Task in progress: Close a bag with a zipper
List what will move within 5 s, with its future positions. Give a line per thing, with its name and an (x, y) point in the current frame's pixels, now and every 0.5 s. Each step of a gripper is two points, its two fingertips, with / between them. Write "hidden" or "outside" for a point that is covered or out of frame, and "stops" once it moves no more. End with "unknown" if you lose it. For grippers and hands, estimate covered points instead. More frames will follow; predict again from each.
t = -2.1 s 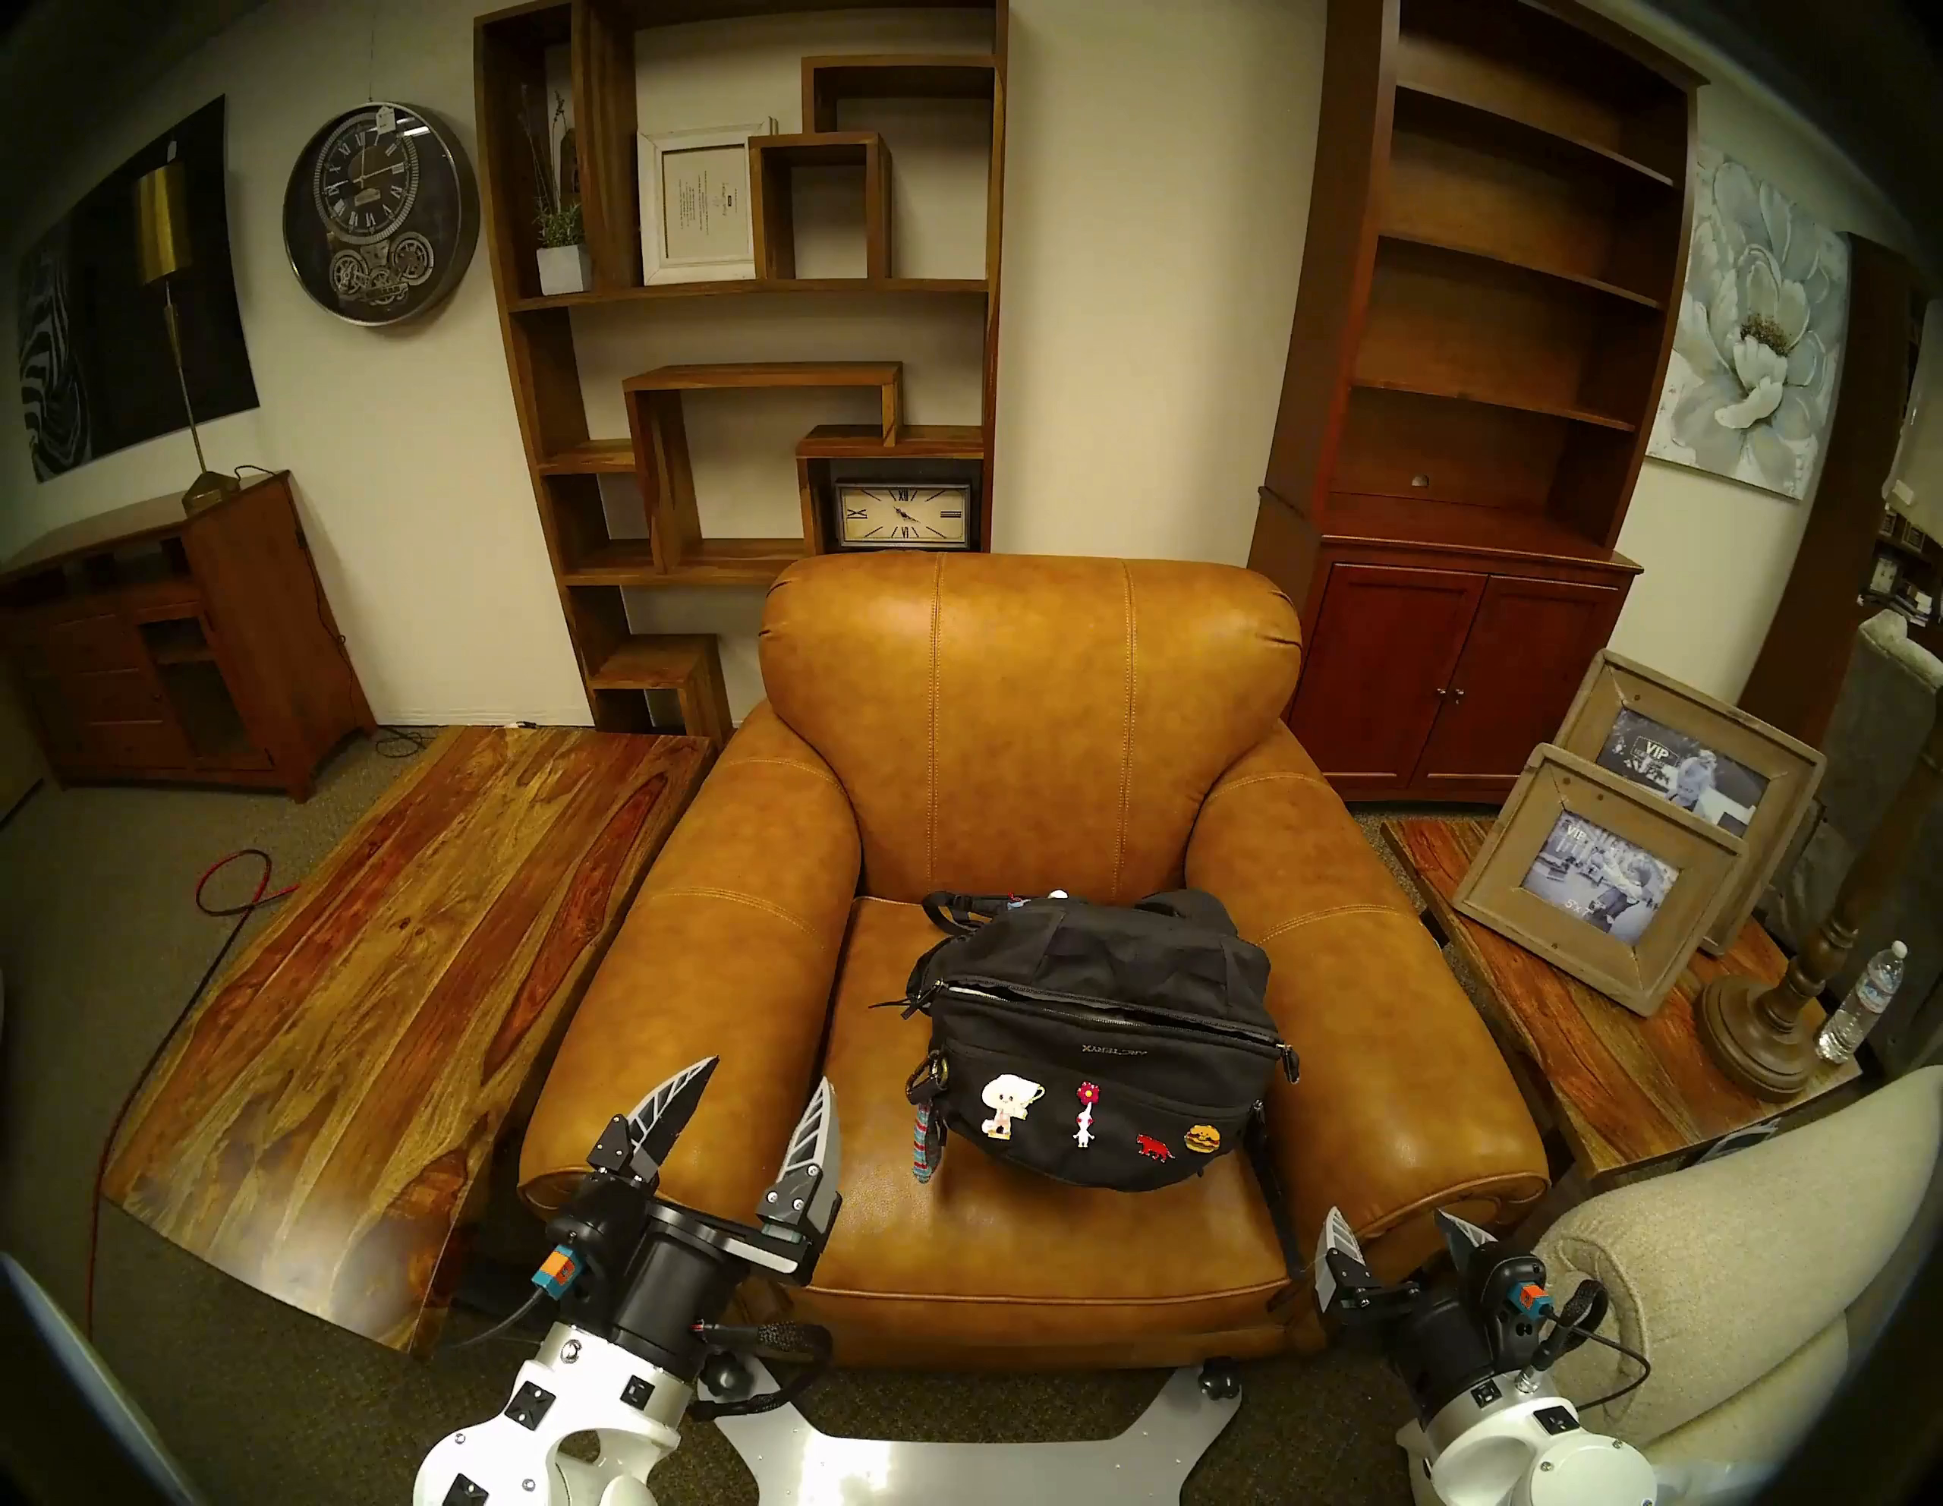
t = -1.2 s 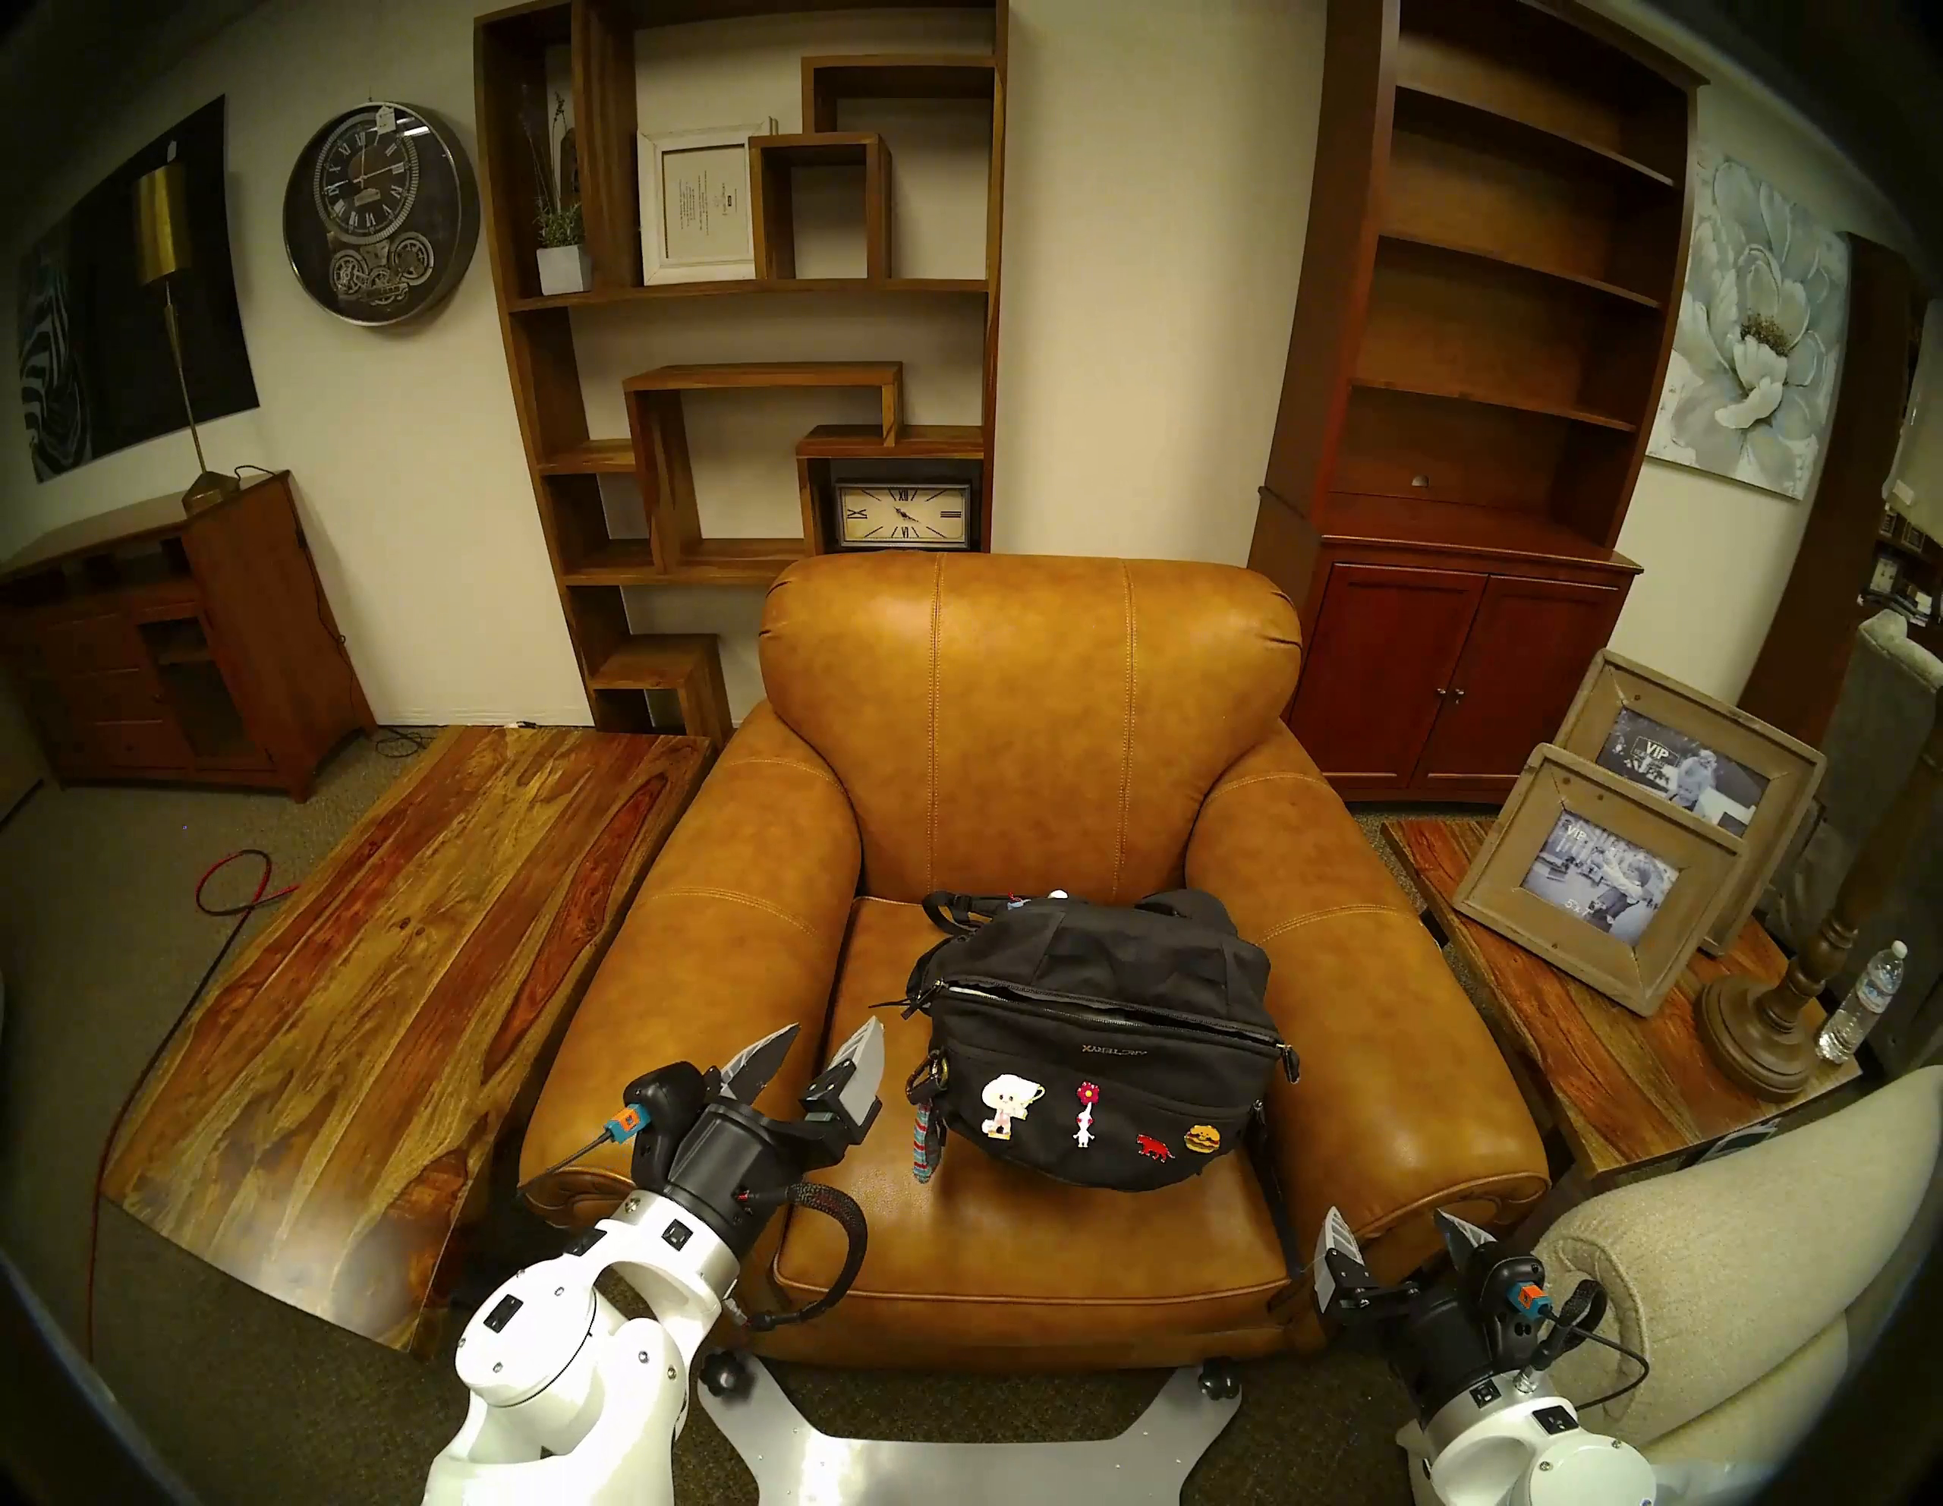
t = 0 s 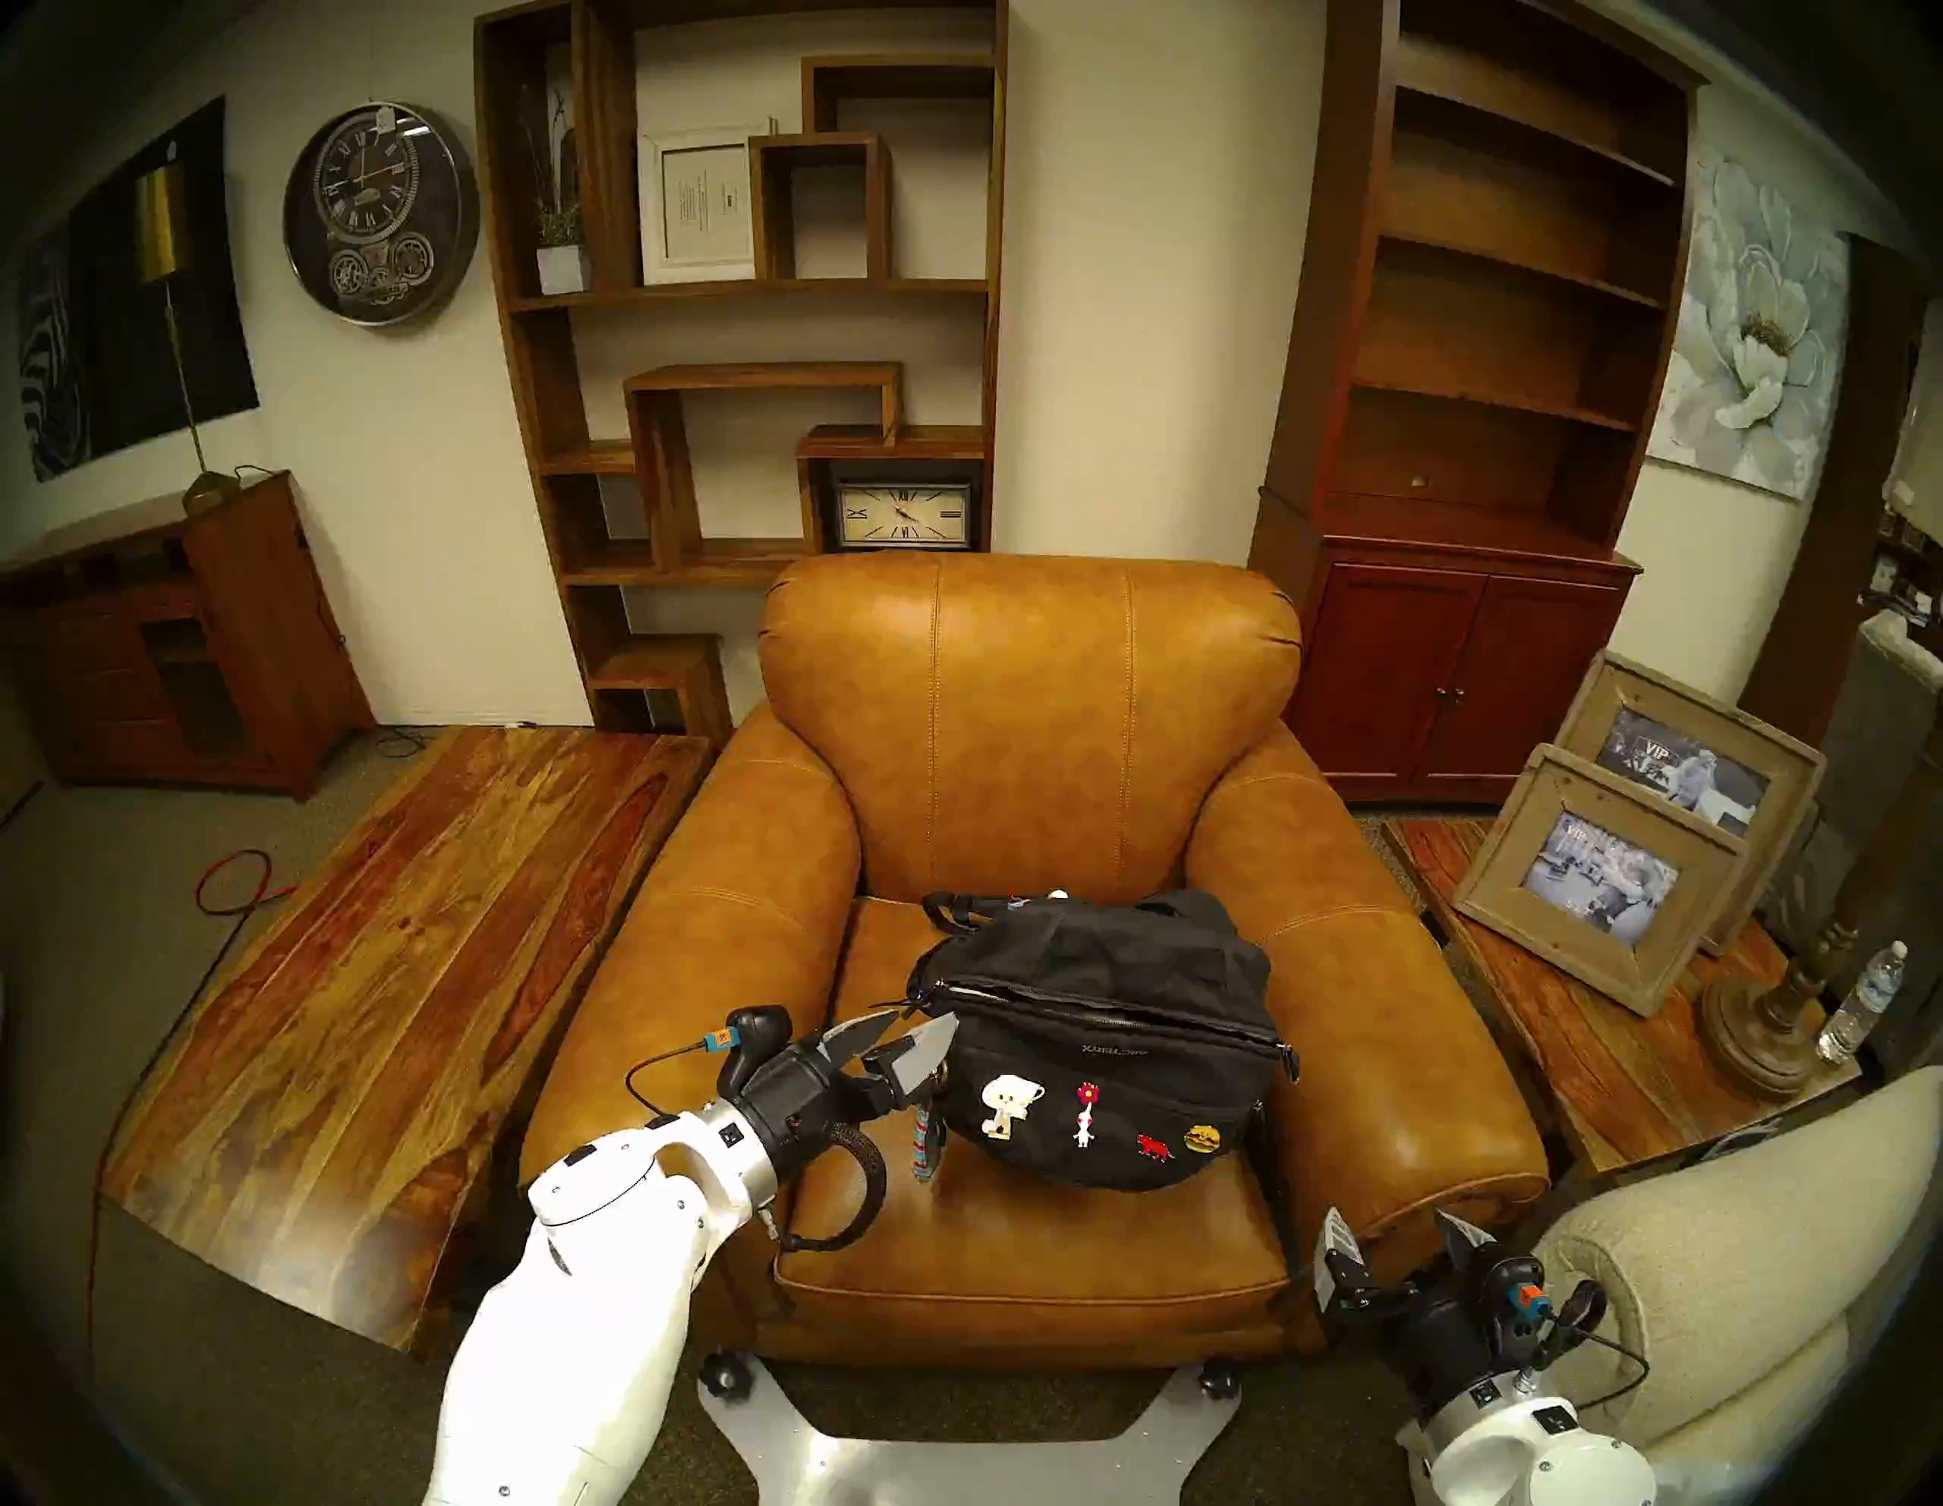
robot's left gripper: (897, 1010)/(953, 1012) (919, 997)/(975, 1002) (921, 1023)/(977, 1029) (919, 1000)/(977, 1003) (939, 997)/(997, 1001) (938, 1021)/(996, 1027) (946, 1006)/(1003, 1011) (925, 983)/(983, 986) (944, 981)/(1002, 983) (938, 971)/(995, 967) (933, 972)/(986, 968)

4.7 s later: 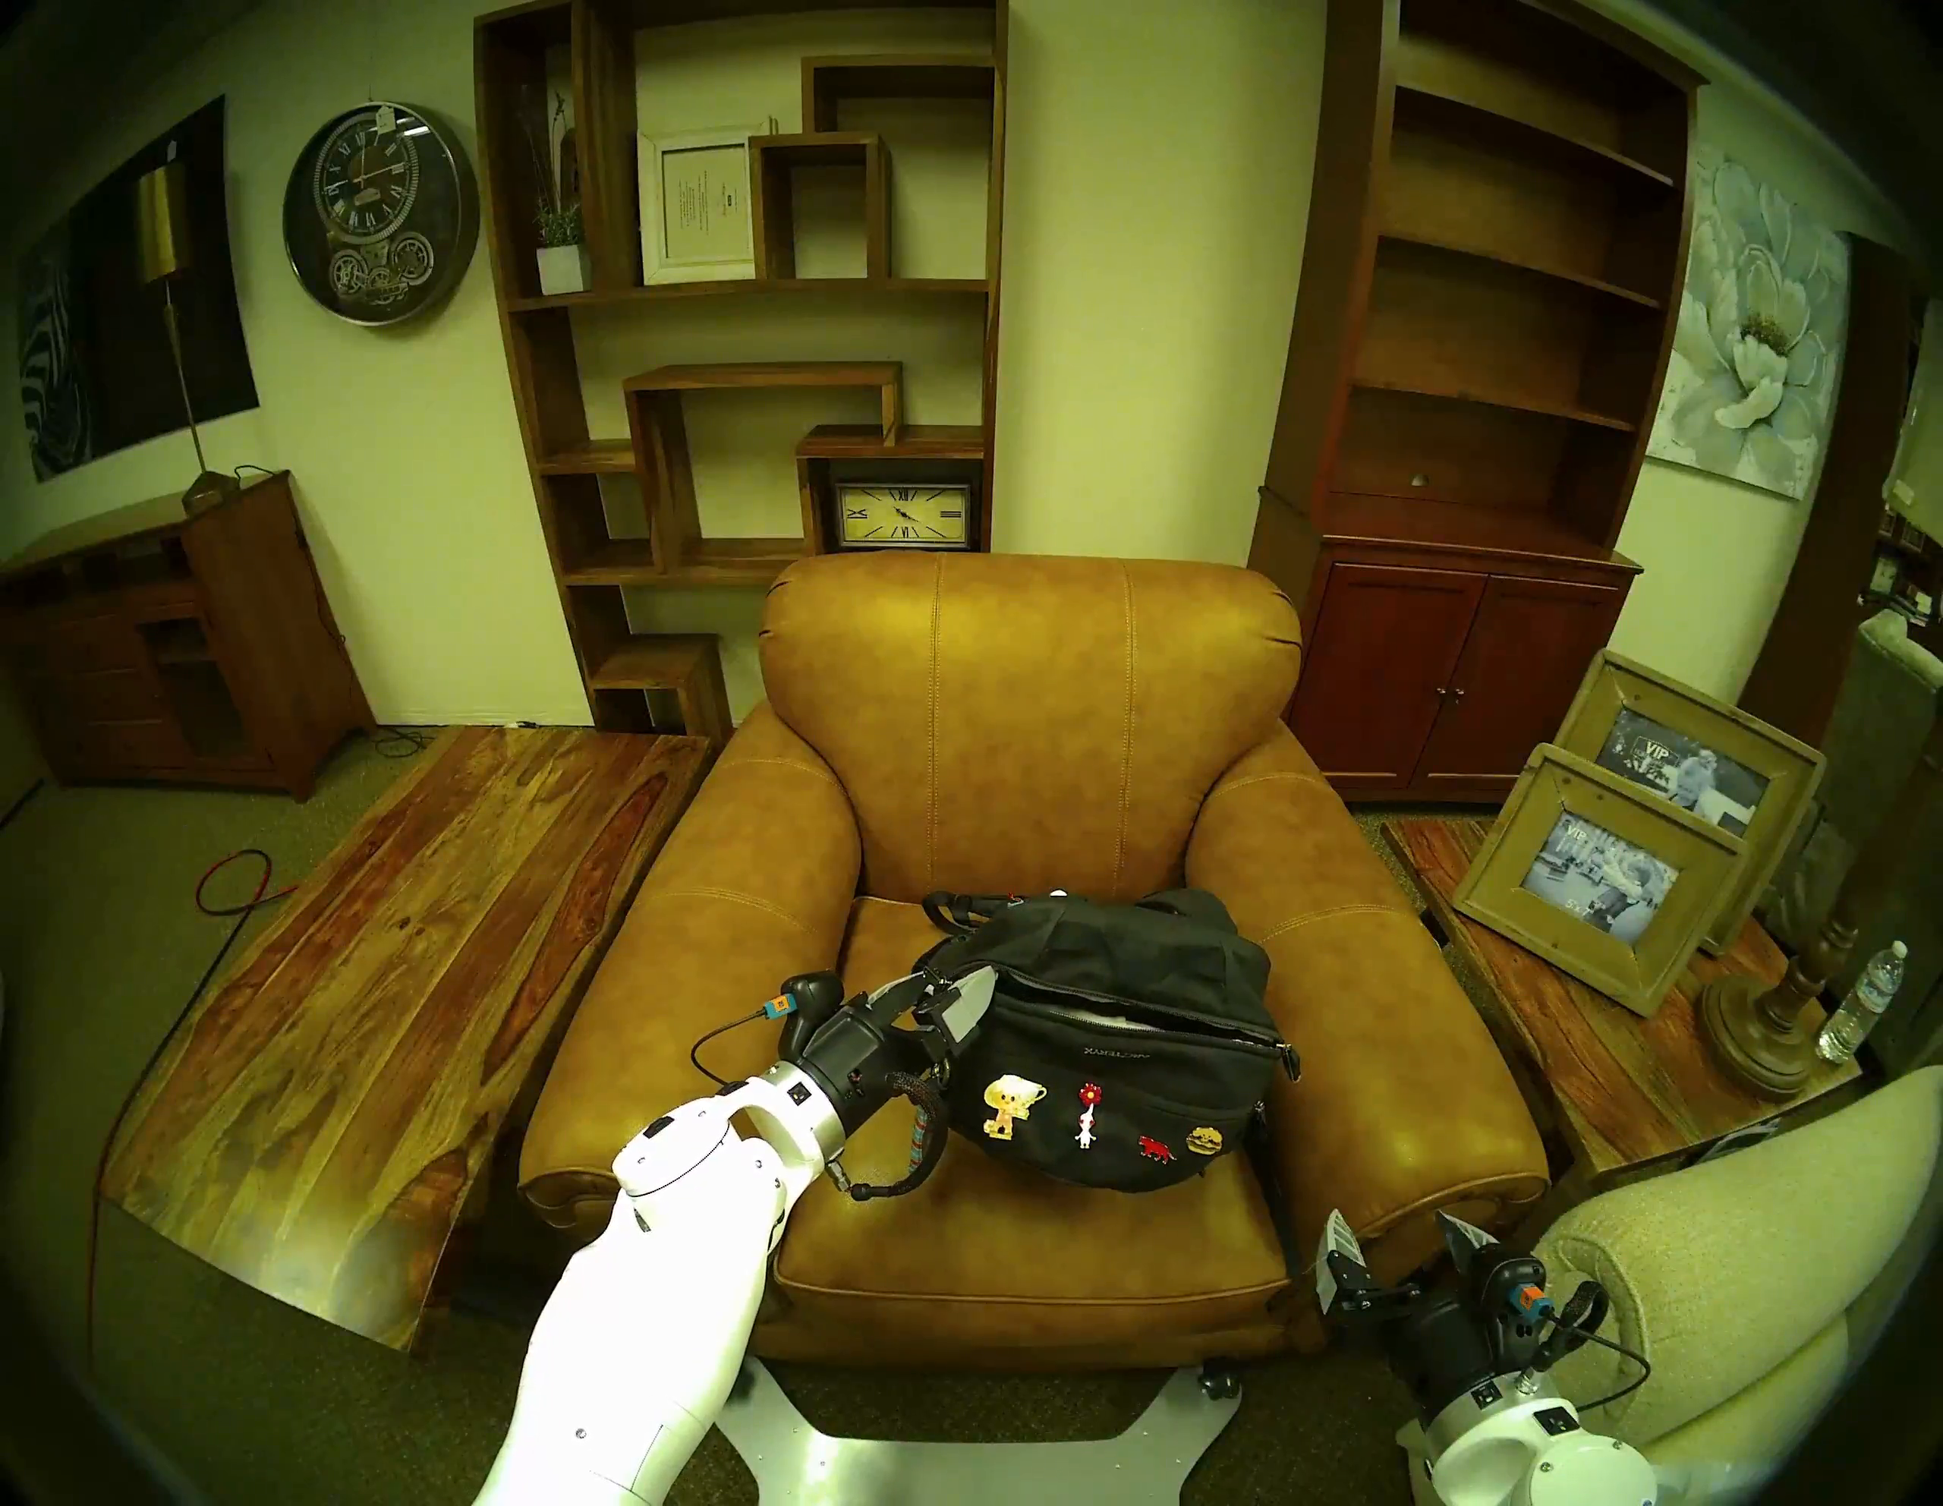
robot's left gripper: (936, 968)/(992, 964) (926, 973)/(977, 967) (926, 969)/(971, 958) (939, 967)/(985, 956) (929, 962)/(964, 951) (940, 978)/(959, 974) (951, 978)/(955, 979) (961, 987)/(964, 987) (979, 998)/(982, 999) (1040, 997)/(1043, 998) (1090, 1013)/(1094, 1015)

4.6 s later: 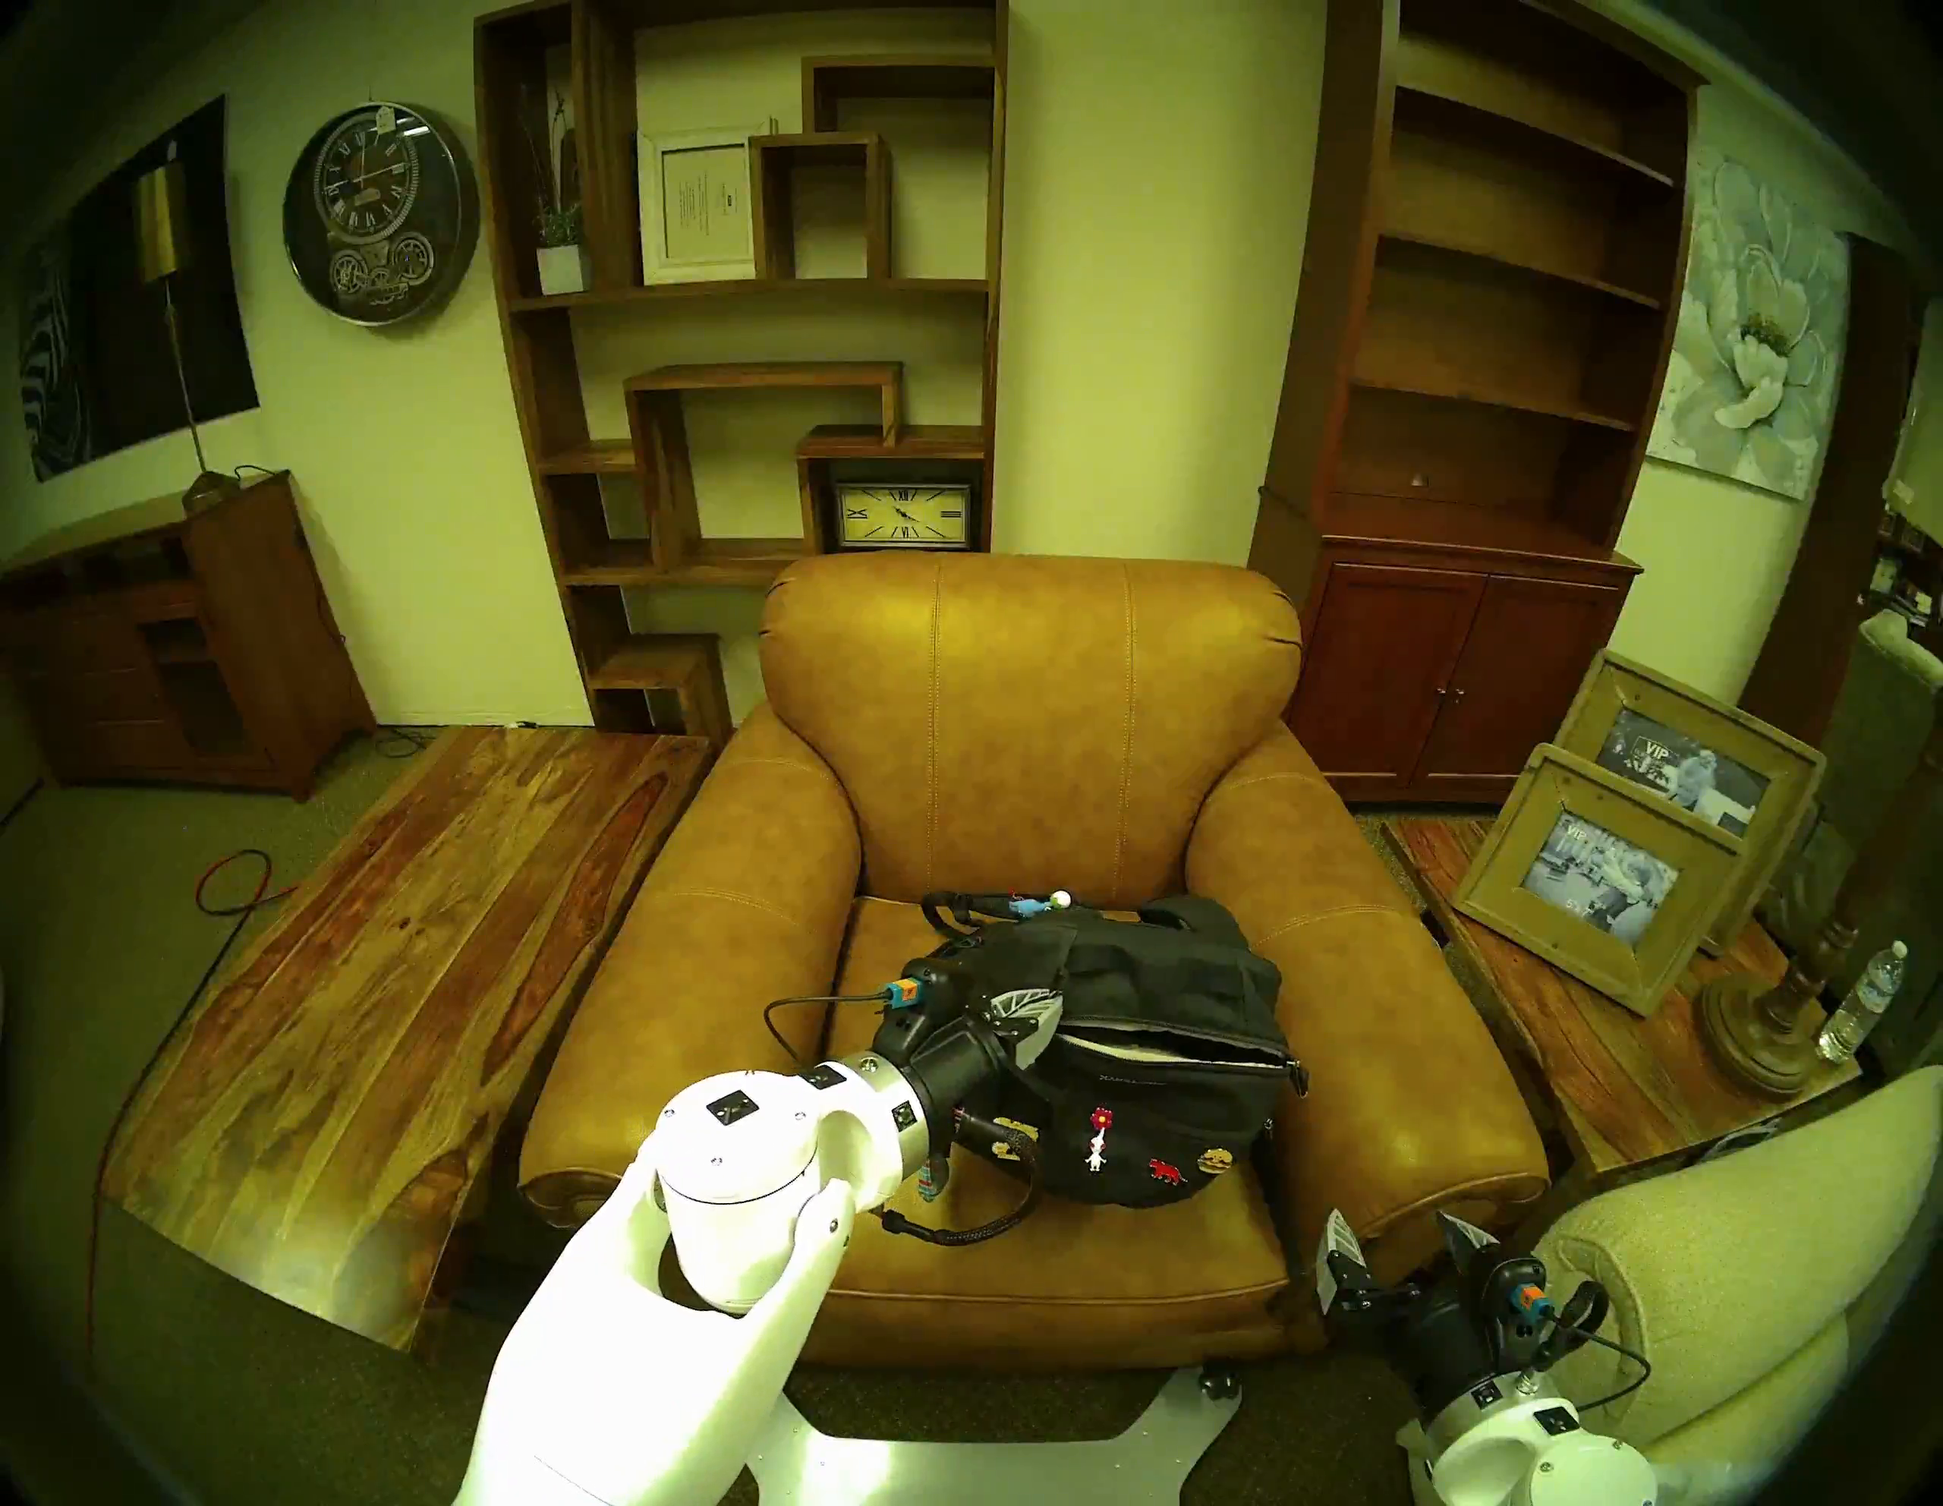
robot's left gripper: (1057, 996)/(1061, 997) (1104, 1019)/(1108, 1021) (1175, 1023)/(1179, 1025) (1221, 1037)/(1225, 1040) (1258, 1053)/(1261, 1056) (1206, 984)/(1248, 1019) (1050, 945)/(1136, 1014) (907, 1000)/(981, 1066) (817, 1020)/(885, 1081) (817, 1004)/(883, 1065) (819, 1001)/(883, 1063)
robot's right gripper: (1430, 1212)/(1328, 1208) (1430, 1212)/(1329, 1208) (1430, 1212)/(1329, 1208) (1430, 1212)/(1329, 1208) (1430, 1212)/(1329, 1208) (1430, 1212)/(1329, 1208) (1430, 1212)/(1329, 1208) (1423, 1213)/(1321, 1209) (1308, 1209)/(1206, 1211) (1243, 1144)/(1141, 1145) (1237, 1093)/(1134, 1096)

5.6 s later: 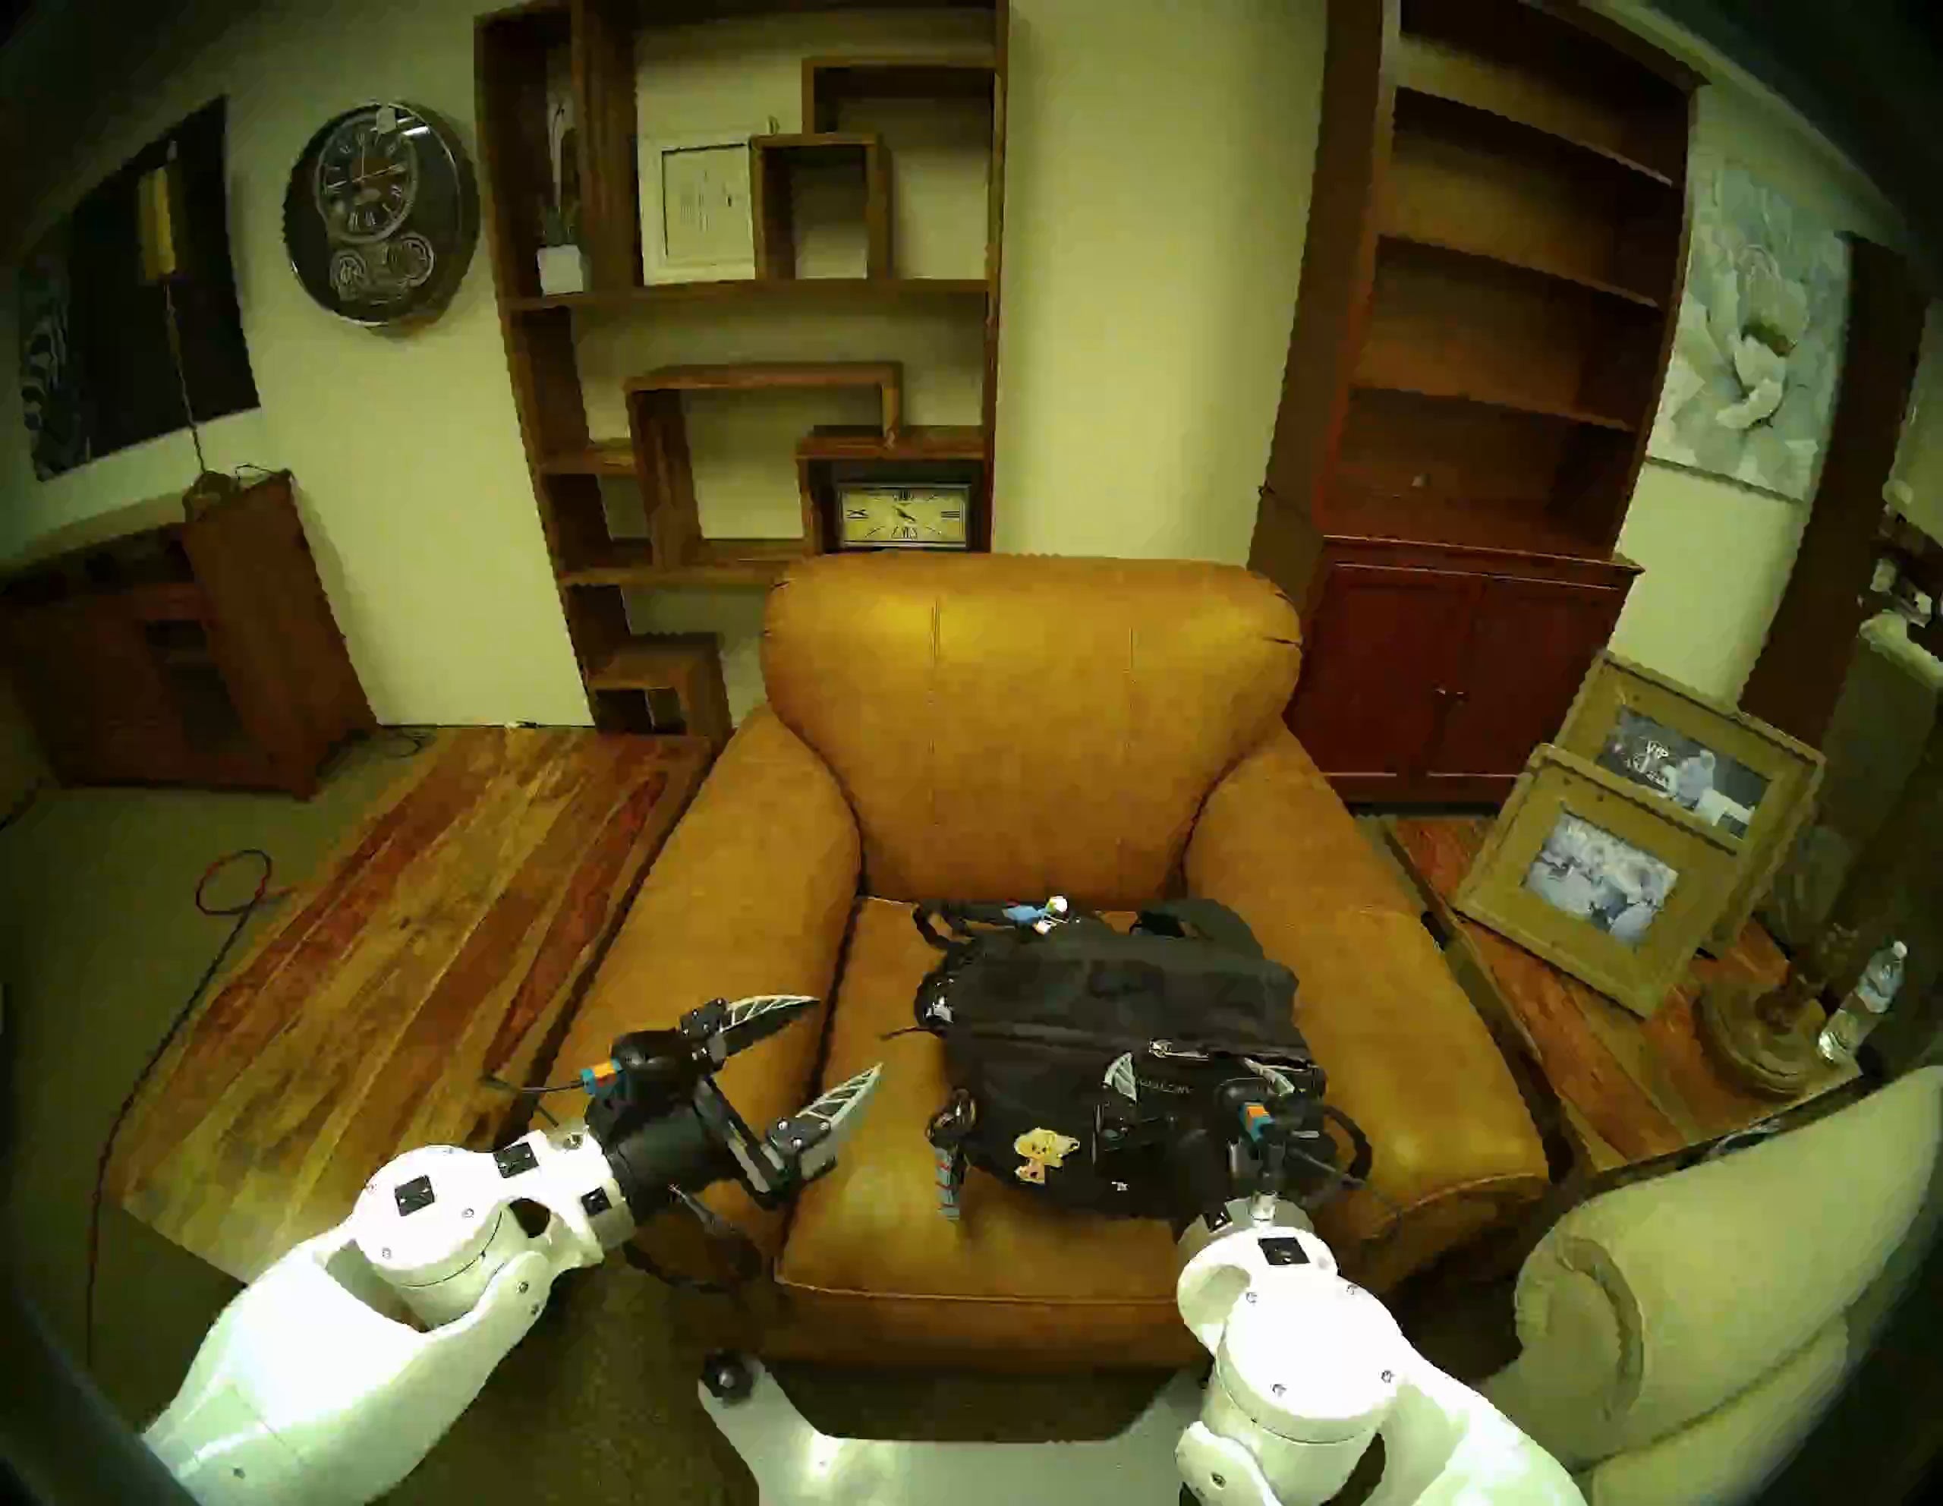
robot's left gripper: (819, 999)/(883, 1061) (819, 997)/(883, 1059) (819, 996)/(883, 1058) (819, 995)/(883, 1057) (818, 994)/(883, 1056) (818, 994)/(883, 1056) (818, 994)/(882, 1055) (875, 1022)/(933, 1093) (966, 1026)/(1020, 1109) (1011, 1013)/(1060, 1096) (1038, 1020)/(1058, 1055)
robot's right gripper: (1230, 1055)/(1125, 1054) (1236, 1063)/(1130, 1058) (1229, 1052)/(1124, 1044) (1214, 1053)/(1111, 1043) (1221, 1053)/(1119, 1042) (1220, 1042)/(1128, 1030) (1193, 1035)/(1156, 1031) (1186, 1043)/(1173, 1041) (1183, 1041)/(1176, 1040) stops

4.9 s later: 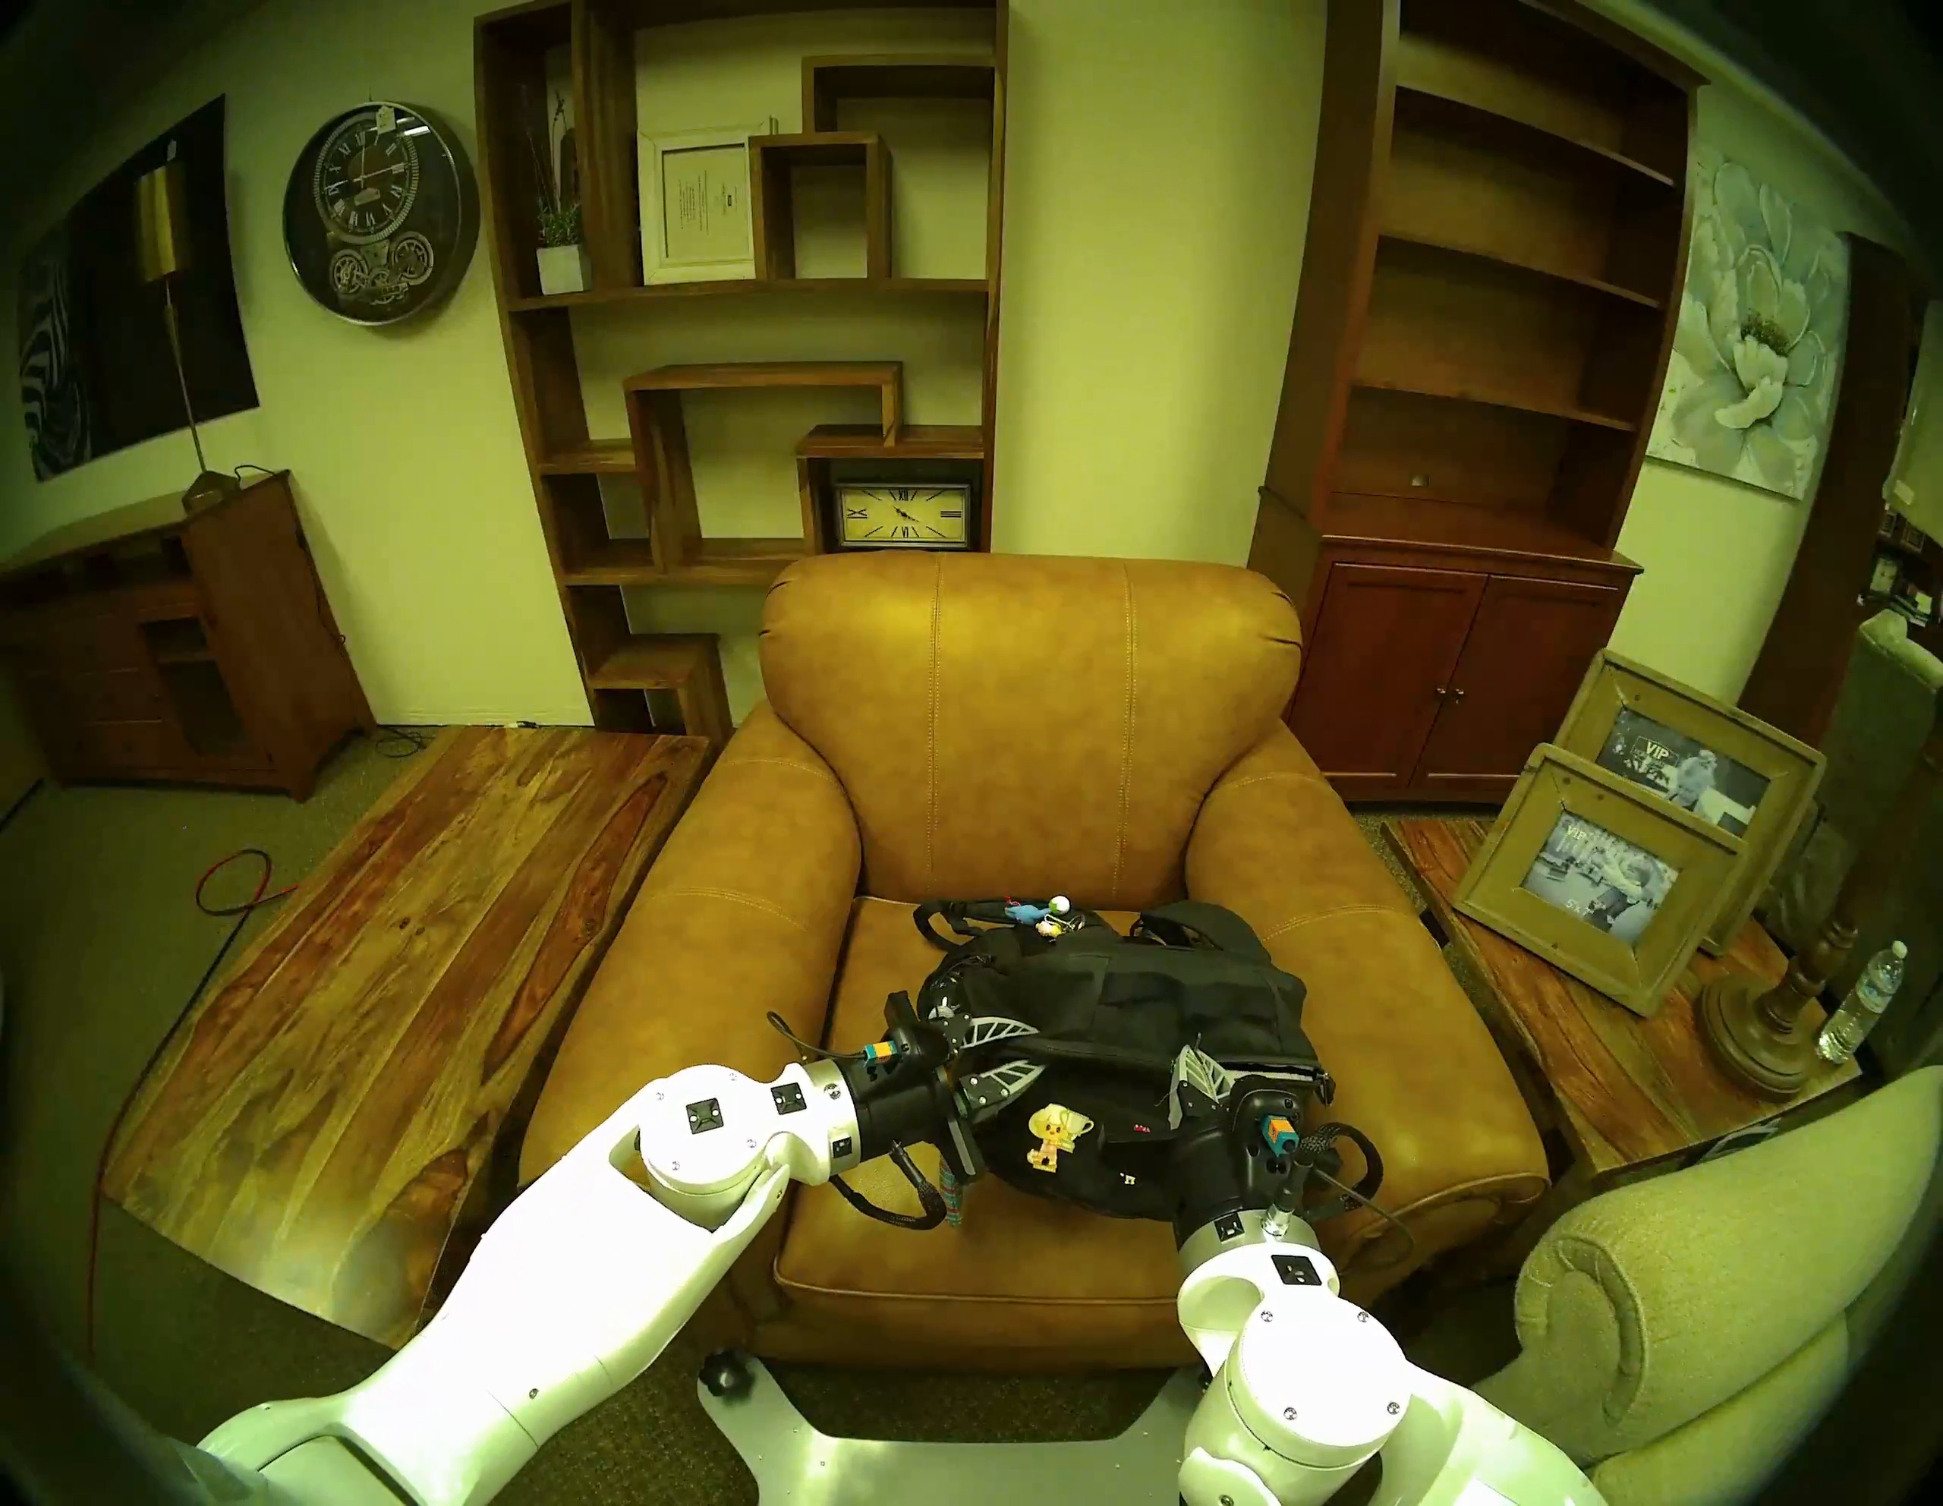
robot's left gripper: (1024, 1007)/(1065, 1080) (1046, 1021)/(1053, 1032) (1029, 1008)/(1035, 1017) (1017, 1023)/(1023, 1032) (1002, 1025)/(1008, 1033) (997, 1019)/(1003, 1027) (996, 1019)/(1002, 1027) (998, 1014)/(1004, 1022) (964, 941)/(966, 943) (956, 940)/(958, 942) (924, 960)/(927, 964)
robot's right gripper: (1188, 1048)/(1184, 1048) (1236, 1047)/(1232, 1046) (1291, 1062)/(1288, 1060) (1330, 1091)/(1327, 1089) (1349, 1120)/(1346, 1118) (1350, 1110)/(1347, 1108) (1350, 1110)/(1347, 1108) (1361, 1126)/(1359, 1124) (1386, 1149)/(1383, 1147) (1411, 1152)/(1338, 1105) (1394, 1151)/(1302, 1121)

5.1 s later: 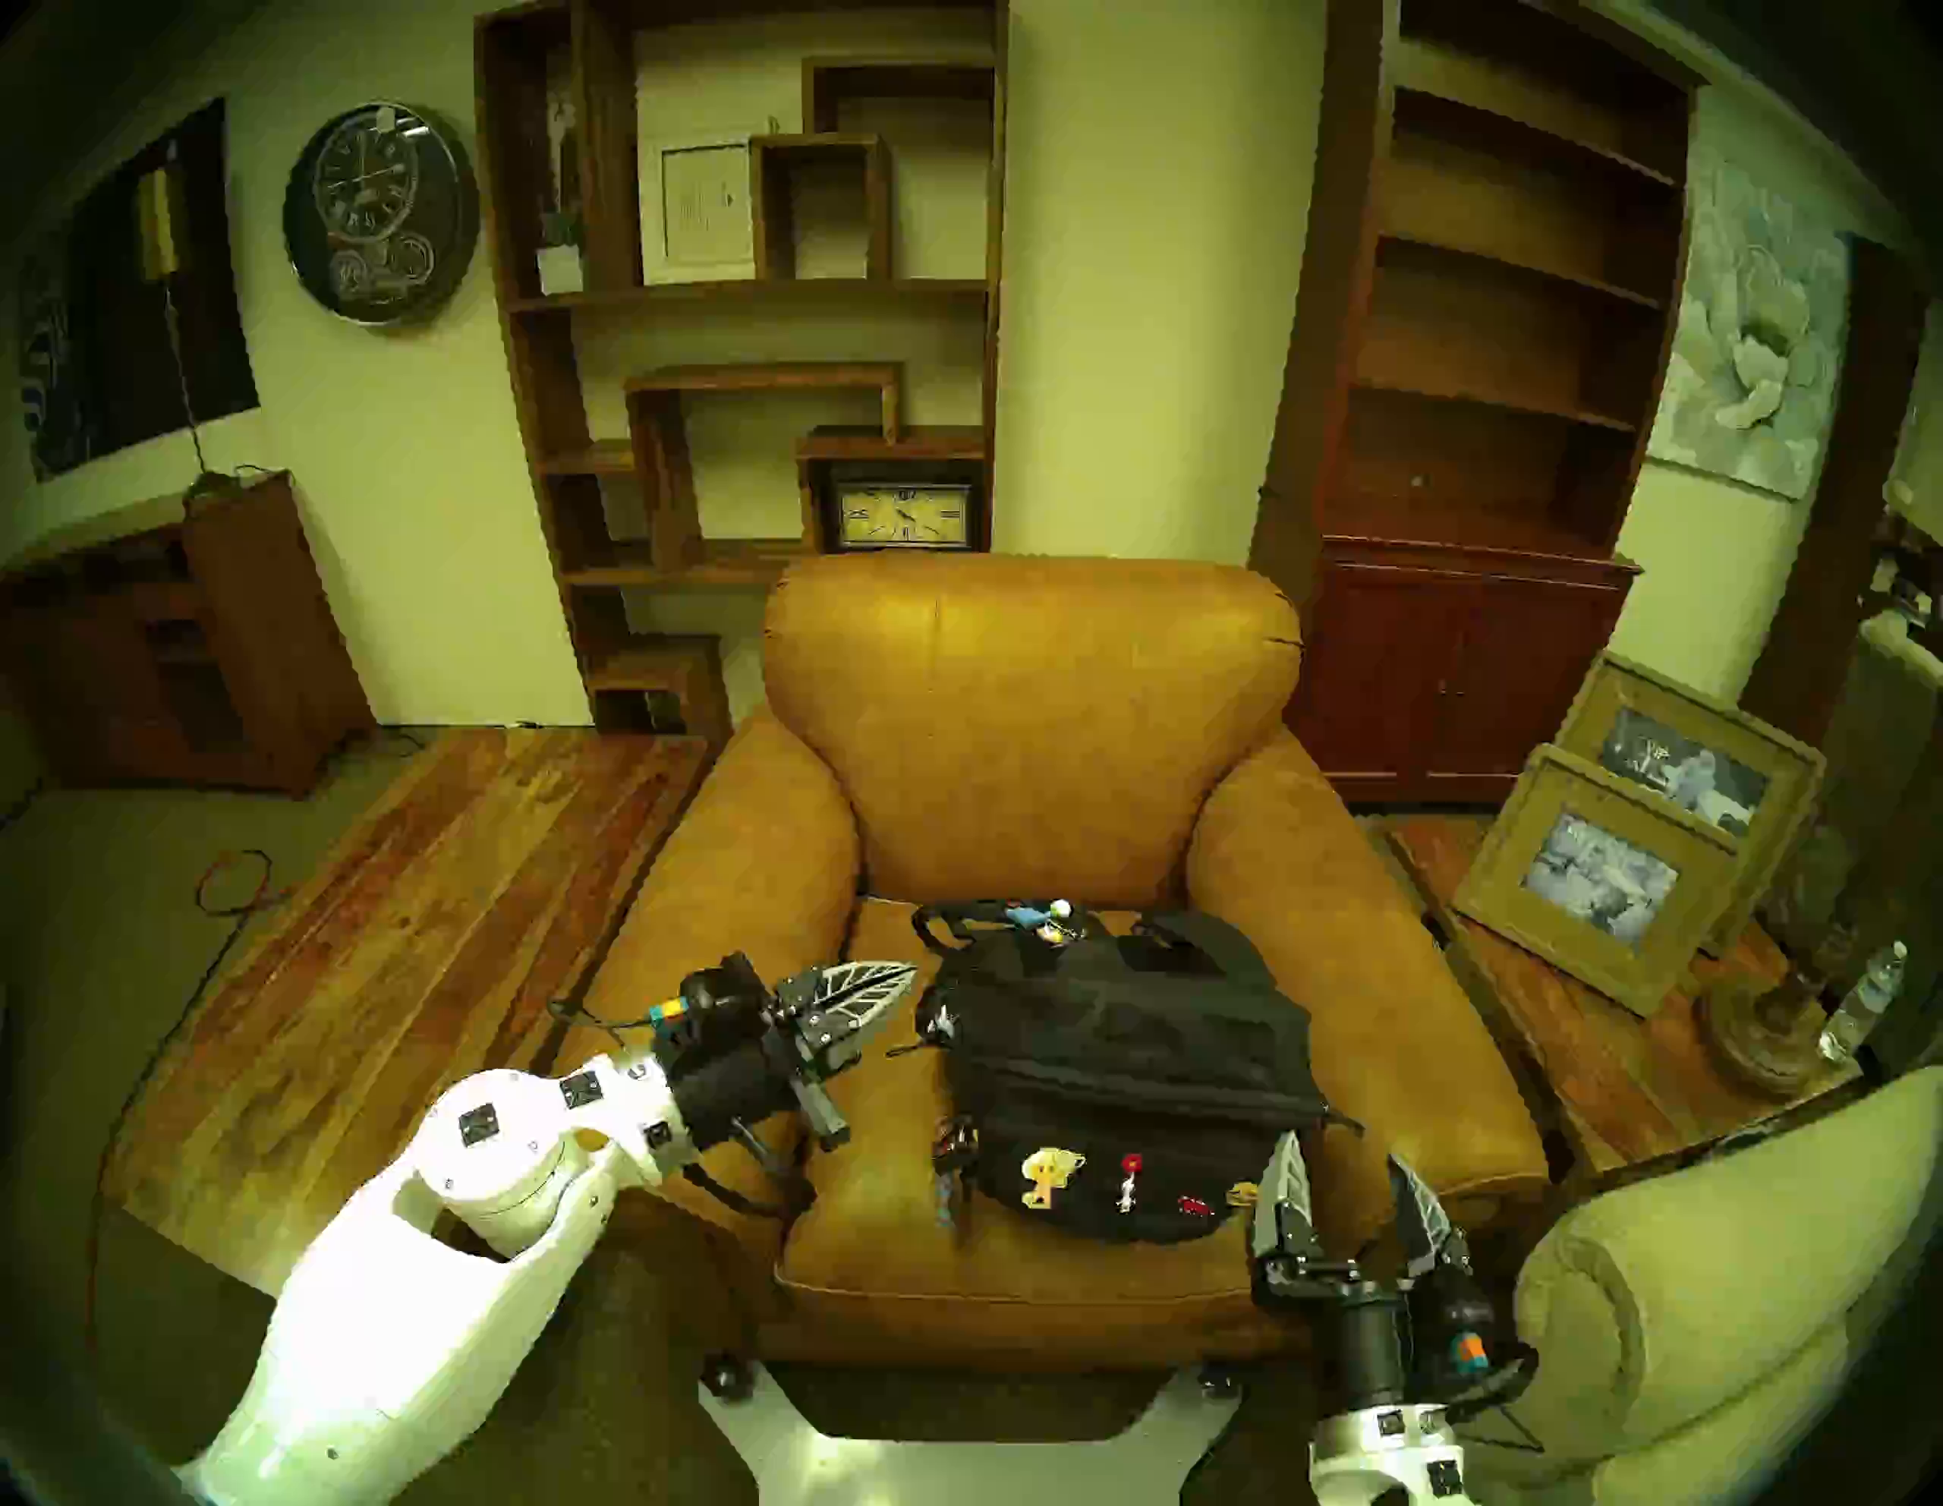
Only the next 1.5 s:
robot's left gripper: (915, 965)/(920, 970) (852, 954)/(888, 986) (738, 949)/(816, 983) (681, 980)/(775, 1008)
robot's right gripper: (1386, 1150)/(1290, 1126) (1331, 1152)/(1218, 1164) (1333, 1155)/(1215, 1174) (1353, 1150)/(1232, 1169)

